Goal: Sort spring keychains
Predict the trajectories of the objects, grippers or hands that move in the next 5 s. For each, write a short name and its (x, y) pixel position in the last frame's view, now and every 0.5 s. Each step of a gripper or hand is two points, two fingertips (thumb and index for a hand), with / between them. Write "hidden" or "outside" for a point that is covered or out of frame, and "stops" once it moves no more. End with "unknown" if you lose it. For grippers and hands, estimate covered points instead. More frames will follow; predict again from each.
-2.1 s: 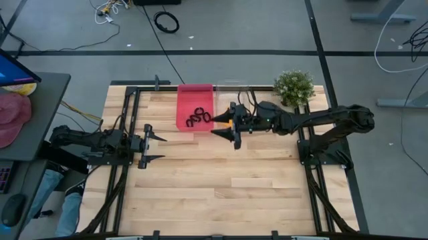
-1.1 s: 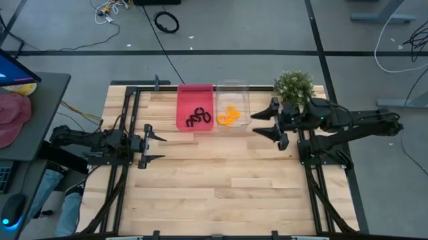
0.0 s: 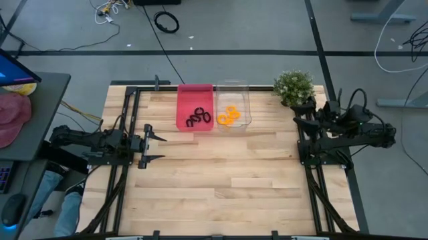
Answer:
robot's right gripper: (292, 119)/(289, 108) (302, 118)/(298, 107) (302, 118)/(299, 107) (303, 120)/(300, 108) (305, 124)/(301, 111) (305, 125)/(302, 112) (295, 133)/(293, 119) (281, 139)/(281, 125) (272, 145)/(271, 132) (268, 145)/(268, 132) (268, 145)/(268, 132)

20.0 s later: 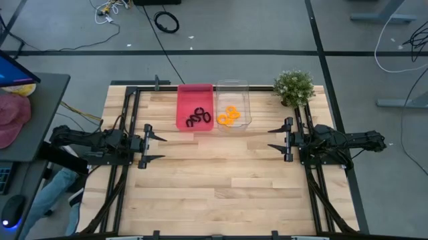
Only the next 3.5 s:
human hand: outside outside outside (21, 211)/(3, 197) (23, 209)/(11, 195) (23, 210)/(16, 196) stops

